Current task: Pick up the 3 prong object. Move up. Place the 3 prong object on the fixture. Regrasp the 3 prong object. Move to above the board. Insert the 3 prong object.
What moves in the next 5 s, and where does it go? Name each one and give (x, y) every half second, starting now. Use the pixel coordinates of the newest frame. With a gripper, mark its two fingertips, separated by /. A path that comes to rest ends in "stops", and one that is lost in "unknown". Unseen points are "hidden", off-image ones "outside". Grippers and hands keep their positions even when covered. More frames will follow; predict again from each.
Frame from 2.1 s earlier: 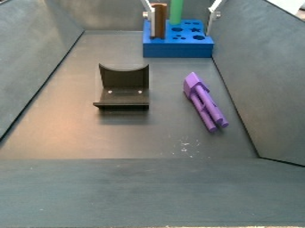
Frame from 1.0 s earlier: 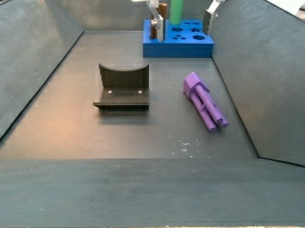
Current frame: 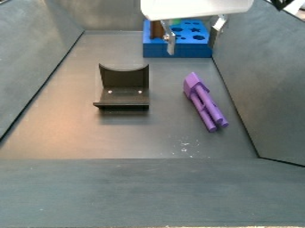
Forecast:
purple three-prong peg: (204, 101) (204, 101) (204, 101) (204, 101) (204, 101) (204, 101) (204, 101) (204, 101) (204, 100) (205, 97) (206, 91)
gripper: (173, 52)/(208, 47) (177, 58)/(210, 55) (177, 65)/(209, 61) (178, 74)/(209, 71) (183, 81)/(213, 78) (179, 85)/(208, 82) (180, 88)/(209, 84) (180, 88)/(209, 84) (188, 87)/(201, 86) (188, 86)/(201, 84) (187, 84)/(200, 82)

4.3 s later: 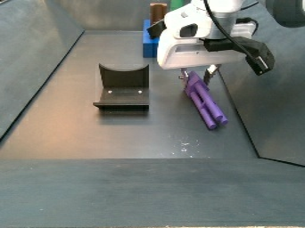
purple three-prong peg: (204, 99) (205, 93) (207, 87) (208, 80) (211, 71) (213, 60) (217, 49) (218, 34) (199, 15) (176, 3) (161, 2)
gripper: (188, 86)/(201, 84) (188, 86)/(201, 84) (188, 79)/(201, 77) (189, 70)/(203, 68) (190, 62)/(204, 61) (191, 52)/(206, 51) (193, 42)/(209, 41) (195, 28)/(212, 27) (180, 7)/(198, 7) outside outside

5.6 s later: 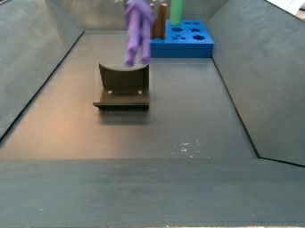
purple three-prong peg: (139, 29) (129, 33) (126, 39) (126, 52) (125, 68) stops
gripper: (131, 15)/(148, 15) (115, 15)/(132, 15) (116, 13)/(133, 13) (118, 35)/(134, 35) (118, 48)/(133, 48) (118, 48)/(133, 48) (105, 35)/(141, 35) (100, 3)/(140, 3) outside outside outside

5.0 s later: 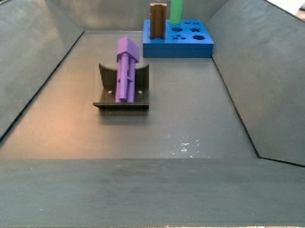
gripper: outside outside outside outside outside outside outside outside outside outside (106, 16)/(145, 13)

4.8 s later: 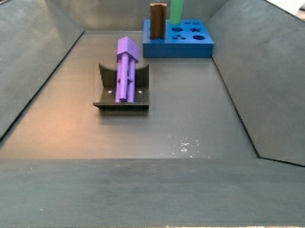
purple three-prong peg: (127, 69) (127, 69) (123, 62) (119, 54) (115, 47) (107, 22) (102, 8) hidden hidden hidden hidden
gripper: (104, 0)/outside (108, 33)/(144, 30) (109, 57)/(142, 54) (117, 63)/(132, 62) (109, 43)/(126, 43) (102, 19)/(120, 20) outside outside outside outside outside

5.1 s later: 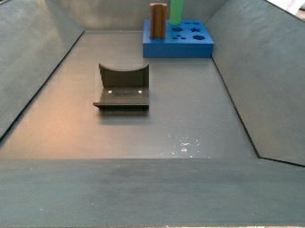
purple three-prong peg: hidden hidden hidden hidden hidden (165, 0) (171, 0) (176, 1) (177, 2) (179, 5) (181, 7)

